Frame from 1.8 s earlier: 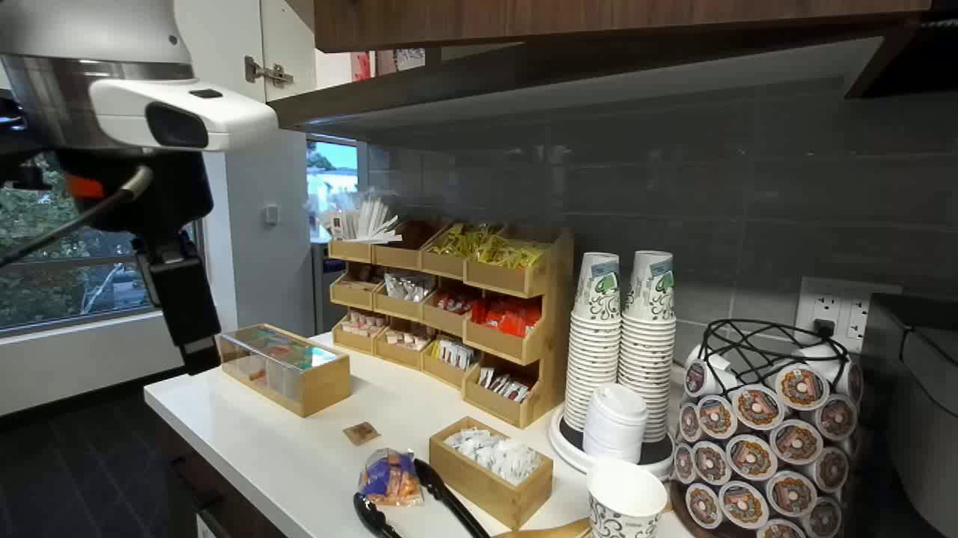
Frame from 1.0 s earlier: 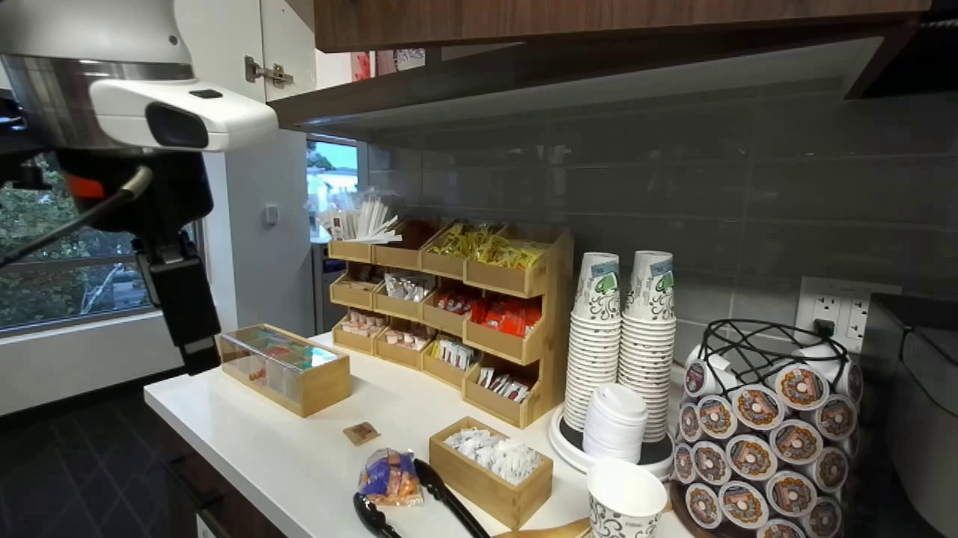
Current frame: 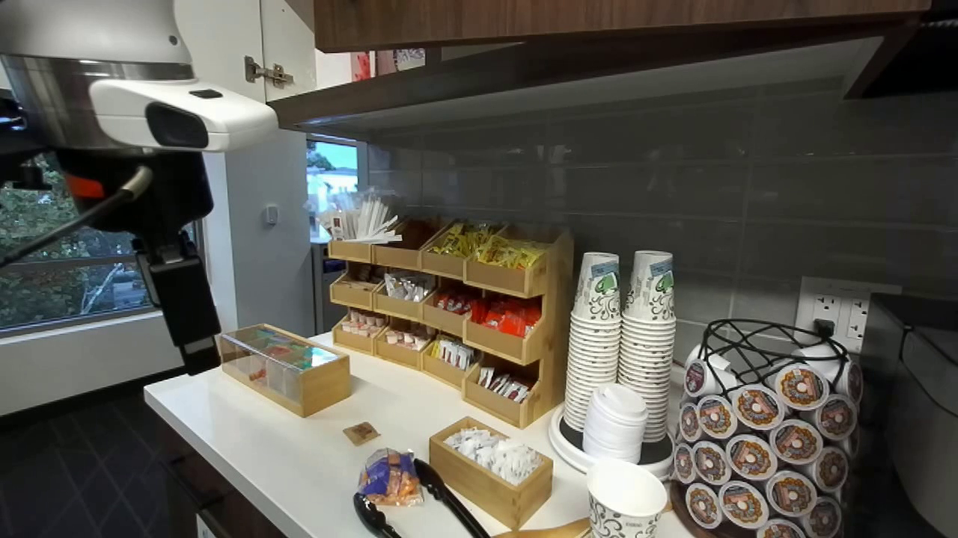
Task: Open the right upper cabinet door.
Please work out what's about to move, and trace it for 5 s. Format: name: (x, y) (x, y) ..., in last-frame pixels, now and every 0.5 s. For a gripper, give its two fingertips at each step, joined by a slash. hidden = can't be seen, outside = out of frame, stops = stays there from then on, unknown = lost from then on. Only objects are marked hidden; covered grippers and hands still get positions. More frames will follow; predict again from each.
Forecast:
gripper: (206, 370)/(184, 321) (206, 370)/(184, 321) (206, 370)/(184, 321) (206, 370)/(184, 321) (200, 284)/(175, 256) (197, 103)/(175, 114) (282, 68)/(256, 87) (291, 45)/(266, 68) (313, 34)/(296, 62) (333, 11)/(323, 47) outside/(342, 39)

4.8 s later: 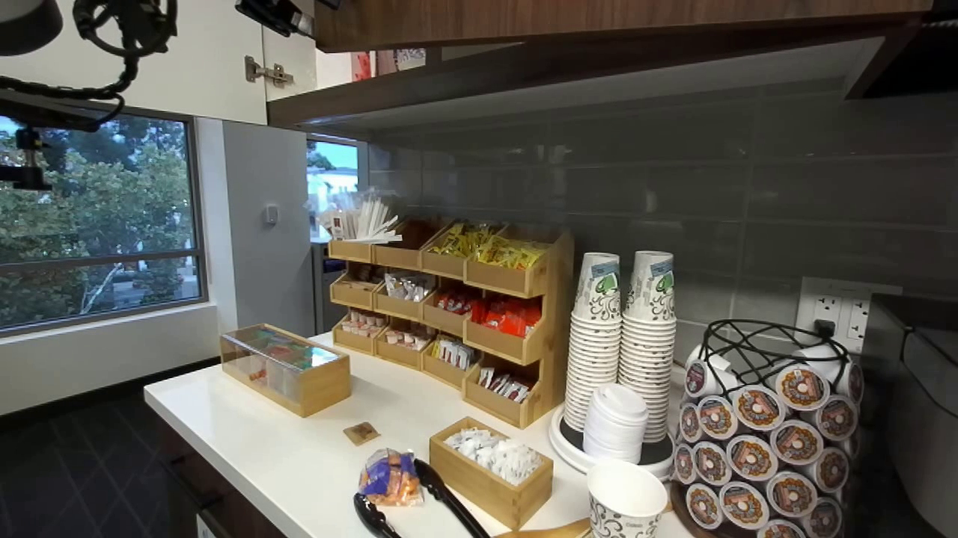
dark wood cabinet door: (584, 18) (577, 16) (571, 13) (578, 7) (588, 6) (649, 5) (729, 4) (804, 4) (880, 4) hidden hidden
gripper: (342, 5)/(335, 43) outside/(344, 30) outside outside outside outside outside outside outside outside outside

